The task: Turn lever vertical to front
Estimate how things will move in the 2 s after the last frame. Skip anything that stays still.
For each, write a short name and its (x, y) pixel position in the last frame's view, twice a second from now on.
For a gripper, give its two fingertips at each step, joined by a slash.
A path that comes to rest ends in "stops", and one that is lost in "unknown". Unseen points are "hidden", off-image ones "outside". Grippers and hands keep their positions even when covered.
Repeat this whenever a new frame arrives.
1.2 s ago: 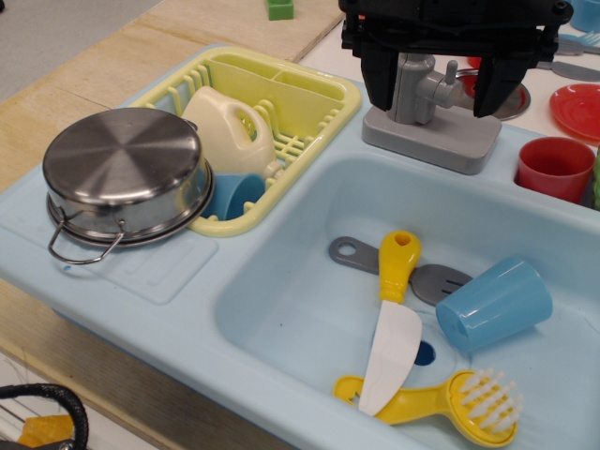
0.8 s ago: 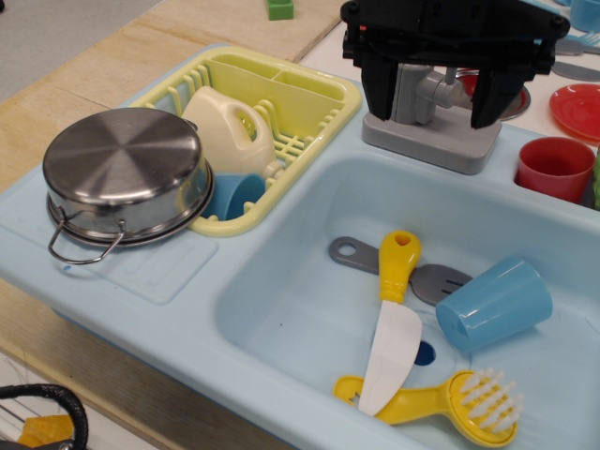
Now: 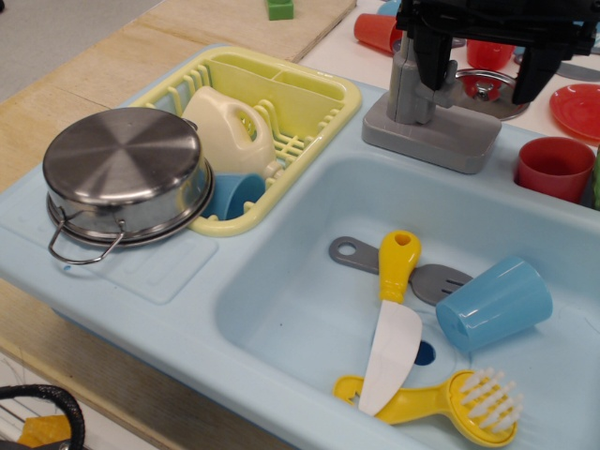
black robot gripper: (434, 90)/(518, 104) (439, 86)/(482, 93) (438, 94)/(452, 97) (432, 104)/(448, 105) (398, 189)/(412, 190)

